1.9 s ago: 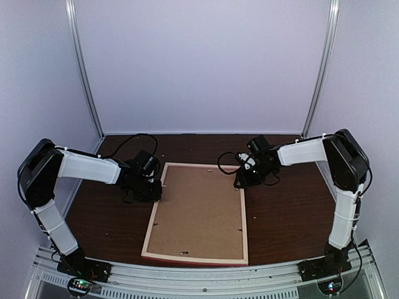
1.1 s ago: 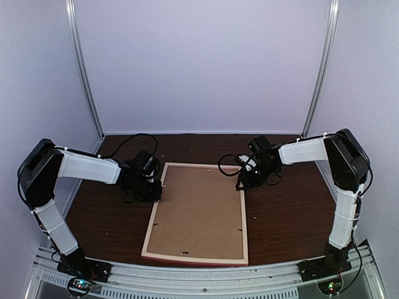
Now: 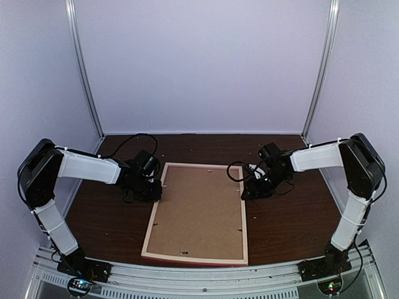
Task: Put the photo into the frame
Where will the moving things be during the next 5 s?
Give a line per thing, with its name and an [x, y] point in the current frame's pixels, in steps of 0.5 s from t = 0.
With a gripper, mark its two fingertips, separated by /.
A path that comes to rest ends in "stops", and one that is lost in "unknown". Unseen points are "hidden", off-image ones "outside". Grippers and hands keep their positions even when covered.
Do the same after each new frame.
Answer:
pink picture frame with photo: [199, 210] [199, 210] [200, 210] [206, 207] [211, 209] [209, 211] [208, 211] [204, 206] [200, 204] [202, 208] [206, 211]
robot's left gripper: [157, 198]/[160, 197] [157, 198]/[160, 197] [157, 198]/[160, 198] [149, 194]/[168, 194] [154, 177]/[175, 183] [157, 176]/[174, 184] [165, 177]/[174, 182] [165, 179]/[168, 180] [146, 189]/[150, 189] [143, 201]/[148, 200] [144, 211]/[155, 211]
robot's right gripper: [242, 199]/[252, 198] [238, 207]/[248, 206] [242, 207]/[246, 206] [246, 198]/[250, 197] [246, 193]/[249, 191] [234, 189]/[237, 187] [233, 185]/[239, 180] [246, 173]/[261, 169] [252, 186]/[273, 184] [251, 203]/[267, 202] [255, 204]/[266, 203]

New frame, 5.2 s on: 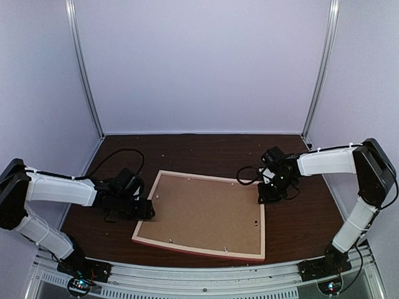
pink picture frame with photo: [206, 211] [211, 222] [210, 219] [209, 211] stops
robot's left gripper: [139, 214]/[154, 213] [136, 203]/[155, 204] [144, 210]/[162, 212] [149, 206]/[167, 209] [151, 203]/[161, 205] [151, 202]/[157, 203] [152, 202]/[157, 202] [151, 204]/[162, 205] [150, 207]/[157, 208] [151, 207]/[155, 207] [151, 205]/[154, 205]
robot's right gripper: [260, 202]/[264, 201] [261, 197]/[263, 197] [261, 195]/[264, 195] [262, 192]/[264, 193] [262, 193]/[264, 193] [261, 193]/[264, 193] [261, 193]/[264, 193] [261, 193]/[264, 193] [261, 192]/[264, 193] [261, 192]/[264, 193] [259, 195]/[269, 195]

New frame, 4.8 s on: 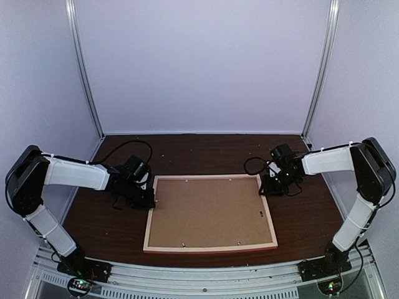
robot's right gripper: [260, 193]/[266, 194] [261, 194]/[271, 195] [259, 210]/[270, 209] [260, 213]/[270, 212] [260, 213]/[269, 212] [260, 212]/[269, 212] [260, 213]/[268, 212] [259, 213]/[268, 212] [261, 213]/[268, 213] [263, 213]/[267, 213] [259, 213]/[267, 213]

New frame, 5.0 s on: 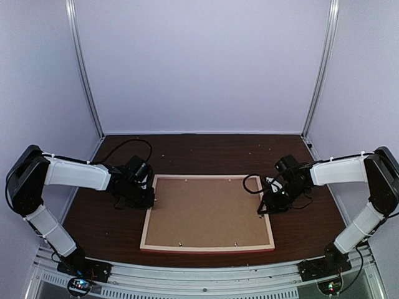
pink picture frame with photo: [208, 210] [207, 210] [206, 211] [206, 210] [205, 210] [205, 208] [204, 201] [203, 197] stops
robot's left gripper: [149, 204]/[152, 204] [149, 204]/[152, 204] [148, 204]/[151, 204] [148, 204]/[151, 204] [148, 204]/[151, 204] [143, 203]/[152, 204] [144, 191]/[163, 196] [190, 205]/[202, 222] [201, 214]/[210, 232] [200, 213]/[209, 231] [204, 216]/[211, 235]
robot's right gripper: [259, 213]/[267, 213] [260, 214]/[268, 214] [262, 216]/[270, 215] [262, 215]/[271, 214] [262, 213]/[268, 213] [261, 208]/[264, 208] [257, 197]/[261, 197] [254, 191]/[258, 191] [258, 195]/[267, 195] [260, 210]/[268, 210] [261, 209]/[264, 209]

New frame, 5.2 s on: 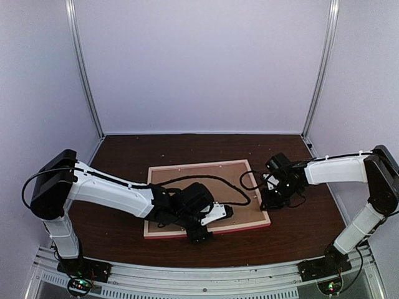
pink picture frame with photo: [203, 196] [203, 194] [202, 193] [202, 193] [201, 190] [199, 184] [197, 175] [184, 155] [170, 160] [163, 162] [166, 168]
robot's left gripper: [207, 216]/[212, 237] [217, 219]/[217, 241] [215, 214]/[215, 233] [213, 217]/[213, 227] [211, 215]/[211, 222] [206, 201]/[206, 208] [203, 176]/[204, 183] [178, 141]/[179, 148] [160, 143]/[160, 150] [154, 142]/[154, 148] [157, 145]/[157, 151]
robot's right gripper: [261, 208]/[265, 208] [261, 206]/[264, 206] [262, 203]/[265, 203] [261, 203]/[265, 203] [257, 196]/[269, 196] [262, 161]/[285, 161] [268, 149]/[291, 147] [275, 131]/[298, 128] [256, 145]/[270, 134] [240, 160]/[248, 141] [231, 159]/[237, 137]

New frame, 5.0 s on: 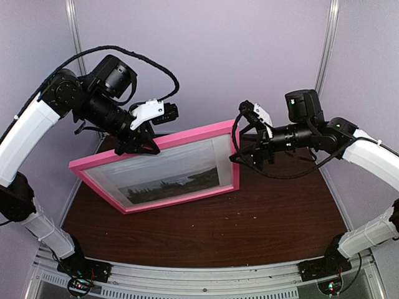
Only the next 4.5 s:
pink picture frame with photo: [166, 169] [168, 175] [167, 179] [167, 183] [169, 183] [176, 180] [182, 177] [190, 182] [193, 188] [196, 193]
robot's left gripper: [157, 145]/[158, 151] [159, 148]/[160, 153] [160, 150]/[160, 155] [160, 150]/[160, 157] [157, 131]/[163, 151] [119, 93]/[140, 114] [100, 87]/[126, 105] [113, 120]/[137, 138] [121, 130]/[144, 147] [123, 132]/[145, 149]
robot's right gripper: [230, 159]/[236, 138] [224, 160]/[226, 145] [225, 157]/[227, 150] [226, 161]/[227, 155] [228, 165]/[229, 159] [232, 159]/[234, 154] [236, 155]/[238, 153] [242, 161]/[244, 162] [244, 175]/[245, 178] [245, 181]/[249, 186]

